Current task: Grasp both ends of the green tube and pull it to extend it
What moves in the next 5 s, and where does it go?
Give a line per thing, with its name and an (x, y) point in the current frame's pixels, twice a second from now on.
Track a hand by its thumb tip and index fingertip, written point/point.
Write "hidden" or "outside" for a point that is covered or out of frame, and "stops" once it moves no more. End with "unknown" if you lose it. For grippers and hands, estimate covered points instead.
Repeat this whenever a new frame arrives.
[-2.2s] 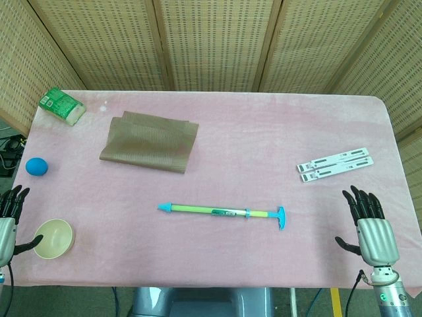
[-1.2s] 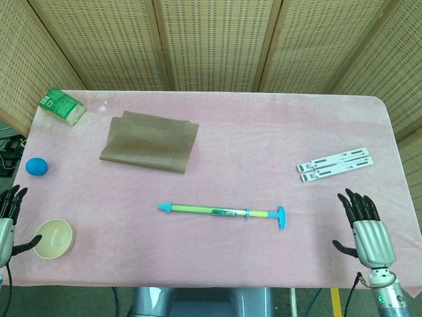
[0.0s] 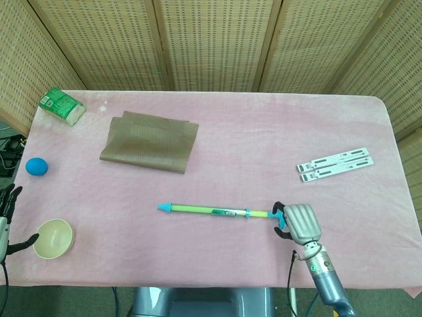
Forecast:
green and blue telescoping pump tube: (223, 212) (223, 212) (223, 212) (222, 209) (220, 211) (219, 210) (220, 200) (222, 186) (222, 178) stops
left robot hand: (38, 234)/(21, 188) (39, 234)/(22, 187) (38, 234)/(22, 187) (38, 234)/(22, 187) (40, 234)/(24, 187) (48, 223)/(36, 175) (66, 209)/(60, 166) (89, 197)/(90, 165) (117, 191)/(119, 168) (146, 187)/(148, 164) (156, 182)/(159, 163)
right robot hand: (275, 228)/(274, 213) (268, 225)/(266, 210) (268, 222)/(266, 209) (267, 217)/(266, 208) (266, 213)/(265, 205) (266, 207)/(264, 199) (267, 195)/(265, 188) (270, 183)/(268, 175) (270, 177)/(269, 169) stops

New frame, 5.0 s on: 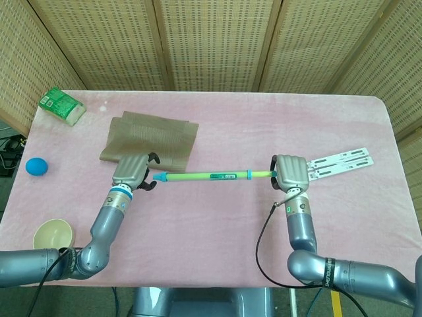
green and blue telescoping pump tube: (223, 176) (223, 175) (223, 175) (223, 175) (224, 176) (220, 178) (215, 180) (215, 180) (220, 184) (226, 189) (227, 190)
left robot hand: (156, 182)/(159, 163) (164, 182)/(167, 164) (167, 181)/(170, 167) (165, 179)/(167, 169) (157, 182)/(160, 171) (141, 186)/(143, 174) (123, 188)/(125, 176) (114, 189)/(116, 177) (113, 194)/(117, 171) (109, 204)/(115, 162) (88, 200)/(85, 150)
right robot hand: (272, 178)/(272, 170) (273, 178)/(272, 170) (273, 179)/(272, 171) (275, 180)/(274, 172) (284, 180)/(284, 172) (293, 181)/(293, 173) (301, 182)/(301, 174) (308, 182)/(308, 175) (310, 190)/(312, 179) (315, 201)/(319, 166) (322, 204)/(327, 158)

